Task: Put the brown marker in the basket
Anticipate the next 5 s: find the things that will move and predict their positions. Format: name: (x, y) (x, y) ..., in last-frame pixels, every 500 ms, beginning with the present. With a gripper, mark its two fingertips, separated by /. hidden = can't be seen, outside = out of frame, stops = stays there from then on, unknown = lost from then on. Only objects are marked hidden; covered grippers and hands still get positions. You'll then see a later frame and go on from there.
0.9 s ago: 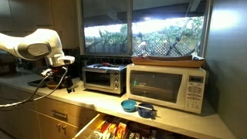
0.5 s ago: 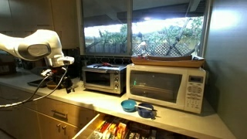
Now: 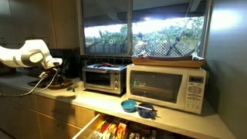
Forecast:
gripper: (63, 87)/(55, 85) (68, 81)/(61, 80) (68, 82)/(62, 81) (71, 83)/(66, 81) (72, 84)/(67, 82) (74, 87)/(69, 85) (76, 87)/(72, 85) (76, 87)/(72, 85) (75, 87)/(73, 86) (74, 84)/(73, 84) (68, 77)/(67, 77)

